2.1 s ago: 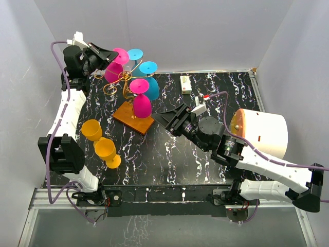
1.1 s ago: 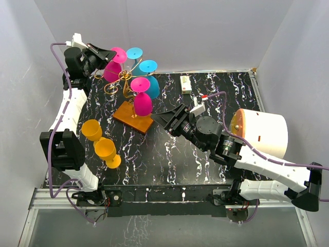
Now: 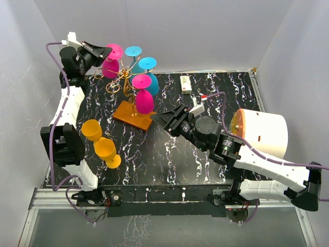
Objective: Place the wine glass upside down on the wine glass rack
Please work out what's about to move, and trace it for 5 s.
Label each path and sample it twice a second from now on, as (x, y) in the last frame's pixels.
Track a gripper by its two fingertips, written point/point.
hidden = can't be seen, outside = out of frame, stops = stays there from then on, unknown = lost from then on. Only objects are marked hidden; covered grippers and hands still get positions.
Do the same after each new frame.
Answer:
pink wine glass: (112, 62) (106, 65) (107, 70) (114, 72) stops
yellow wine glass: (107, 153) (107, 153) (107, 153) (107, 153) (107, 153) (107, 153) (110, 156) (119, 148) (129, 132) (129, 126) (124, 123)
robot's left gripper: (110, 49)/(110, 48) (106, 51)/(106, 51) (104, 56)/(105, 55) (95, 68)/(102, 61) (80, 75)/(92, 68) (71, 102)/(86, 95) (73, 103)/(89, 97) (77, 95)/(93, 90) (96, 94)/(110, 90) (104, 118)/(114, 106) (104, 123)/(109, 108)
robot's right gripper: (152, 115)/(157, 120) (151, 116)/(156, 120) (150, 117)/(155, 121) (142, 121)/(149, 123) (122, 134)/(133, 133) (110, 150)/(118, 147) (117, 148)/(119, 147) (125, 143)/(126, 142) (144, 122)/(146, 122) (143, 120)/(144, 120) (137, 119)/(138, 119)

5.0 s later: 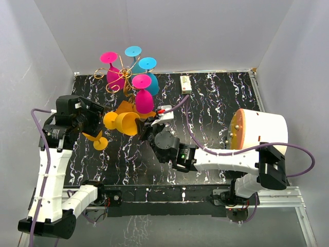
yellow wine glass: (123, 123) (120, 121) (119, 124) (117, 125) (119, 122) (125, 125) (124, 118) (126, 114) (129, 118) (134, 114) (145, 120)
robot's left gripper: (104, 124)/(109, 108) (110, 125)/(112, 115) (112, 121)/(112, 118) (110, 120)/(110, 118) (111, 112)/(112, 110) (122, 111)/(124, 110) (126, 106)/(127, 107) (131, 104)/(132, 105) (134, 111)/(135, 113) (133, 109)/(136, 115) (124, 107)/(134, 116)
robot's right gripper: (136, 119)/(138, 118) (133, 117)/(135, 117) (133, 121)/(135, 121) (129, 124)/(139, 123) (135, 125)/(149, 125) (136, 116)/(150, 116) (132, 103)/(145, 106) (134, 105)/(145, 108) (134, 105)/(142, 107) (136, 108)/(137, 108) (147, 113)/(148, 114)

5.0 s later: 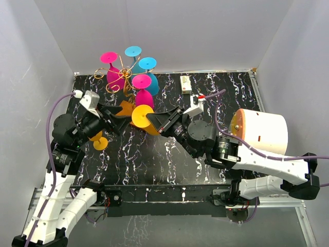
yellow wine glass: (146, 120) (151, 125) (146, 127) (142, 126) (138, 122) (129, 112) (124, 105) (121, 97) (119, 93) (114, 92) (108, 93)
robot's left gripper: (122, 107)/(133, 115) (123, 109)/(132, 104) (135, 115)/(139, 112) (138, 114)/(139, 113) (137, 112)/(137, 112) (126, 98)/(127, 98) (124, 90)/(124, 89) (120, 79)/(120, 79) (115, 76)/(115, 75) (112, 74)/(112, 74) (107, 76)/(107, 76)
robot's right gripper: (148, 114)/(149, 115) (151, 118)/(152, 119) (146, 120)/(147, 120) (143, 118)/(144, 118) (143, 117)/(146, 119) (151, 115)/(158, 121) (161, 111)/(168, 117) (166, 109)/(172, 115) (168, 109)/(173, 116) stops

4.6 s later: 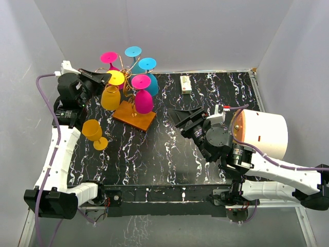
yellow wine glass: (112, 92) (107, 94) (105, 96) (107, 97) (110, 99) (112, 101) (116, 101) stops
robot's left gripper: (110, 74)/(110, 74) (105, 76)/(105, 76) (103, 79)/(103, 78) (106, 80)/(106, 79) (110, 84)/(110, 83) (109, 87)/(111, 85) (106, 93)/(109, 89) (89, 97)/(96, 92) (91, 115)/(98, 111) (94, 123)/(101, 118) (97, 124)/(100, 123)
robot's right gripper: (169, 109)/(175, 116) (169, 109)/(175, 116) (169, 109)/(175, 116) (169, 110)/(174, 116) (168, 110)/(174, 116) (169, 110)/(174, 116) (168, 111)/(173, 118) (165, 113)/(171, 120) (167, 115)/(174, 121) (172, 113)/(179, 119) (173, 114)/(180, 120)

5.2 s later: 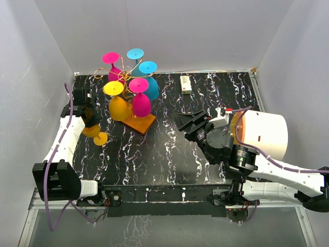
yellow wine glass: (94, 131) (94, 133) (111, 132) (124, 131) (130, 130) (131, 126) (133, 125) (134, 125) (134, 125) (134, 124) (137, 124)
robot's left gripper: (97, 123)/(97, 123) (97, 125)/(97, 125) (113, 126)/(114, 126) (127, 127)/(127, 127) (129, 127)/(130, 127) (129, 122)/(129, 123) (132, 124)/(132, 124) (134, 126)/(134, 126) (135, 127)/(135, 127) (135, 130)/(136, 131) (135, 134)/(139, 139)
robot's right gripper: (173, 114)/(180, 120) (167, 117)/(174, 123) (152, 123)/(159, 129) (146, 134)/(152, 141) (143, 134)/(147, 142) (144, 125)/(146, 134) (142, 124)/(143, 132) (141, 124)/(143, 130) (142, 122)/(143, 127) (140, 122)/(141, 126) (143, 118)/(143, 120)

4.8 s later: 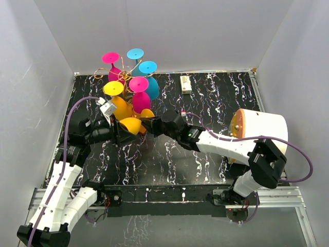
yellow wine glass: (135, 123) (144, 126) (163, 129) (170, 124) (159, 123) (152, 125) (147, 127) (144, 124) (136, 124) (113, 122) (94, 105)
robot's left gripper: (136, 134)/(138, 137) (134, 135)/(139, 141) (133, 121)/(138, 127) (136, 101)/(141, 99) (139, 101)/(141, 97) (141, 107)/(143, 101) (142, 108)/(142, 106) (141, 107)/(141, 107) (135, 107)/(135, 107) (114, 111)/(114, 111) (89, 90)/(89, 89)
robot's right gripper: (141, 120)/(141, 122) (151, 120)/(151, 122) (173, 119)/(173, 121) (175, 112)/(177, 112) (158, 113)/(160, 111) (150, 115)/(152, 113) (145, 118)/(146, 116) (142, 118)/(144, 116) (149, 126)/(158, 114) (162, 131)/(171, 117) (163, 131)/(172, 119)

